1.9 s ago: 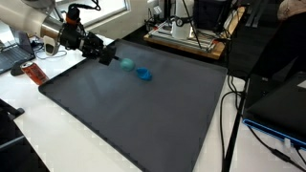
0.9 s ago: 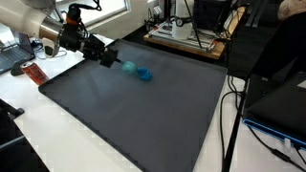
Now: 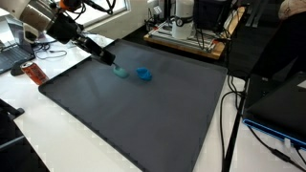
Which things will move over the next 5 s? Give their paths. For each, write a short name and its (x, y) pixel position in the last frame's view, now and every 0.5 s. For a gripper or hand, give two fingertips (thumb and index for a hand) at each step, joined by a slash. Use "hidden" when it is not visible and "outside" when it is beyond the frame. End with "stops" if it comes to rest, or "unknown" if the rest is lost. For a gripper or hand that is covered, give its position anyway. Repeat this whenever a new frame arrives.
teal spoon with black block handle: (114, 65) (117, 55) (120, 44) (115, 44) (115, 40) (121, 37) (128, 34) (135, 30) (135, 36) (134, 42) (132, 49)
gripper: (103, 57)/(108, 59) (102, 47)/(107, 50) (107, 34)/(113, 37) (103, 33)/(109, 35) (104, 30)/(109, 31) (117, 21)/(122, 22) (128, 18)/(133, 19) (129, 19)/(134, 20) (125, 28)/(130, 30) (124, 34)/(127, 36) (128, 38)/(131, 40)

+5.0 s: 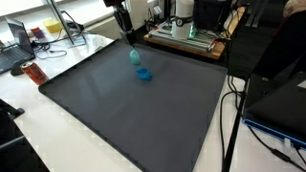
teal spoon with black block handle: (132, 49) (139, 43) (146, 38) (141, 50) (137, 56) (137, 60) (136, 64) (136, 66) (135, 68) stops
human hand: outside outside outside outside outside outside outside (284, 4)/(278, 4) (283, 5)/(276, 7) (282, 6)/(275, 11) (286, 4)/(280, 6)
gripper: (128, 38)/(131, 40) (136, 34)/(139, 35) (138, 30)/(141, 29) (134, 42)/(136, 43) (130, 48)/(132, 51) (130, 51)/(131, 56) (129, 56)/(132, 61) (128, 59)/(131, 64) (127, 61)/(130, 67) (127, 63)/(129, 69) (126, 65)/(129, 70)

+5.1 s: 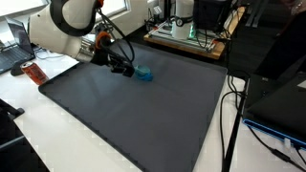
teal spoon with black block handle: (135, 71) (137, 68) (134, 64) (130, 59) (129, 54) (124, 51) (123, 54) (126, 56) (130, 58) (133, 61) (136, 63)
gripper: (127, 65)/(129, 70) (129, 61)/(132, 66) (127, 56)/(130, 61) (124, 50)/(127, 55) (123, 44)/(125, 49) (120, 41)/(121, 45) (121, 43)/(121, 49) (124, 44)/(124, 50) (132, 47)/(131, 54) (137, 51)/(136, 59) (140, 52)/(137, 60)

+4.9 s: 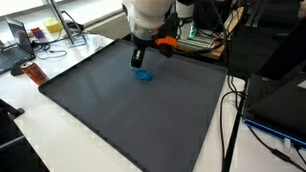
teal spoon with black block handle: (136, 63) (137, 63) (133, 61) (130, 58) (129, 57) (131, 58) (131, 59) (132, 58) (132, 59) (131, 64) (131, 67)
gripper: (139, 52)/(136, 60) (141, 53)/(138, 61) (135, 49)/(133, 58) (127, 45)/(128, 54) (125, 45)/(128, 52) (124, 48)/(130, 53) (125, 50)/(132, 53) (125, 50)/(133, 51) (125, 51)/(133, 50) (123, 56)/(132, 54) (124, 62)/(133, 59)

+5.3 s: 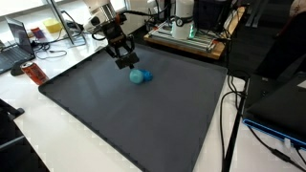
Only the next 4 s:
teal spoon with black block handle: (132, 68) (132, 69) (131, 69) (130, 62) (138, 49) (144, 47) (149, 45) (148, 46) (146, 47)
gripper: (124, 63)/(133, 60) (124, 65)/(132, 61) (124, 64)/(132, 61) (123, 56)/(132, 53) (132, 42)/(140, 41) (140, 31)/(148, 30) (145, 34)/(152, 35) (147, 38)/(153, 40) (144, 38)/(150, 39)

